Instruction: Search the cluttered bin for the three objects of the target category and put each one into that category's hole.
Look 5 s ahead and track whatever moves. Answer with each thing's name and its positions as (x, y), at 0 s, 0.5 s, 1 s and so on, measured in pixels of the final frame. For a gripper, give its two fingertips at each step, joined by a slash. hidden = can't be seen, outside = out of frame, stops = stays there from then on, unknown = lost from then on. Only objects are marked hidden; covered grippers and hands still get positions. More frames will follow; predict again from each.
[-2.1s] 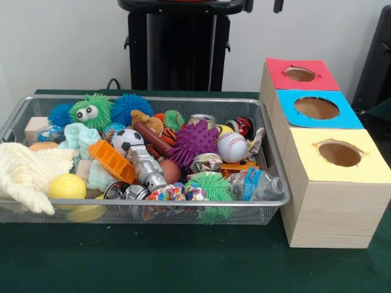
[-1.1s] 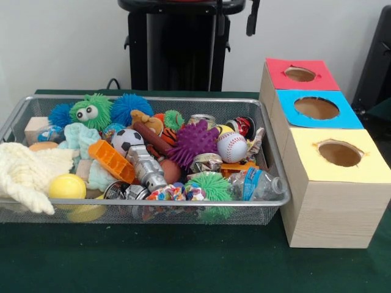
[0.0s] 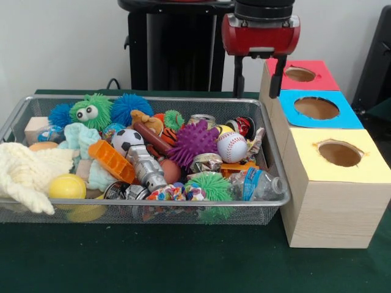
gripper: (264, 95)/(238, 95) (277, 113)/(250, 114) (267, 115)/(239, 116) (214, 118)/(185, 117) (205, 120)/(176, 118) (209, 135)/(183, 134) (212, 143)/(187, 142) (207, 144)/(181, 143) (189, 146)/(163, 145) (183, 147)/(157, 146) (190, 159)/(165, 158)

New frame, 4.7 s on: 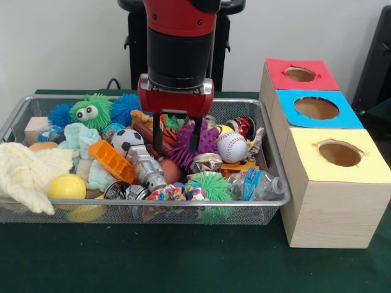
gripper: (184, 151)/(158, 150) (193, 163)/(168, 162) (195, 159)/(171, 156) (200, 141)/(176, 134) (202, 133)/(181, 123) (193, 138)/(173, 128) (179, 145)/(160, 134) (180, 161)/(161, 150) (197, 179)/(178, 169) (218, 185)/(196, 174) (216, 186)/(195, 176)

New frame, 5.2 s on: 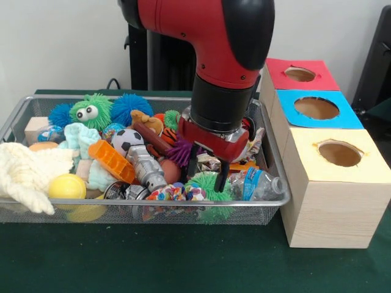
gripper: (211, 187)/(190, 176) (202, 188)/(182, 177) (190, 187)/(170, 175) (166, 195)/(146, 182) (164, 201)/(144, 188) (166, 207)/(146, 193) (172, 212)/(152, 199) (172, 212)/(152, 199) (172, 212)/(151, 199) (163, 211)/(142, 198) (155, 210)/(134, 197)

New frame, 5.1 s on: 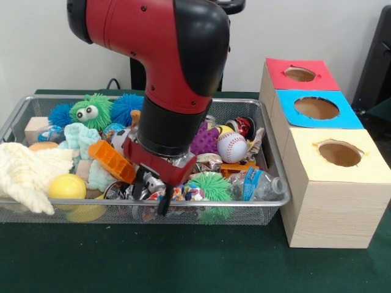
gripper: (155, 210)/(134, 197) (144, 207)/(135, 201) (145, 207)/(135, 201) (149, 209)/(128, 197) (152, 210)/(130, 199) (157, 202)/(135, 191) (174, 191)/(151, 181) (211, 176)/(189, 165) (224, 165)/(204, 152) (210, 163)/(194, 149) (203, 168)/(188, 154)

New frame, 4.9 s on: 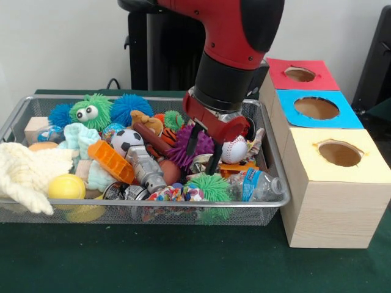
gripper: (203, 167)/(188, 154) (191, 173)/(177, 159) (184, 175)/(171, 161) (186, 182)/(172, 167) (186, 184)/(173, 170) (196, 178)/(182, 164) (206, 171)/(191, 157) (202, 171)/(188, 157) (194, 172)/(180, 157) (187, 173)/(174, 158) (186, 186)/(173, 172)

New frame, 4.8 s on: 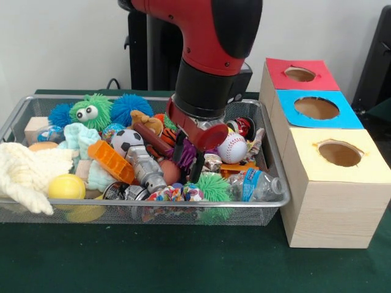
gripper: (187, 179)/(173, 164) (184, 193)/(171, 178) (184, 198)/(172, 183) (196, 194)/(183, 179) (204, 189)/(191, 174) (204, 190)/(191, 175) (200, 189)/(188, 174) (188, 187)/(176, 171) (186, 189)/(174, 173) (190, 186)/(177, 170) (197, 178)/(183, 162)

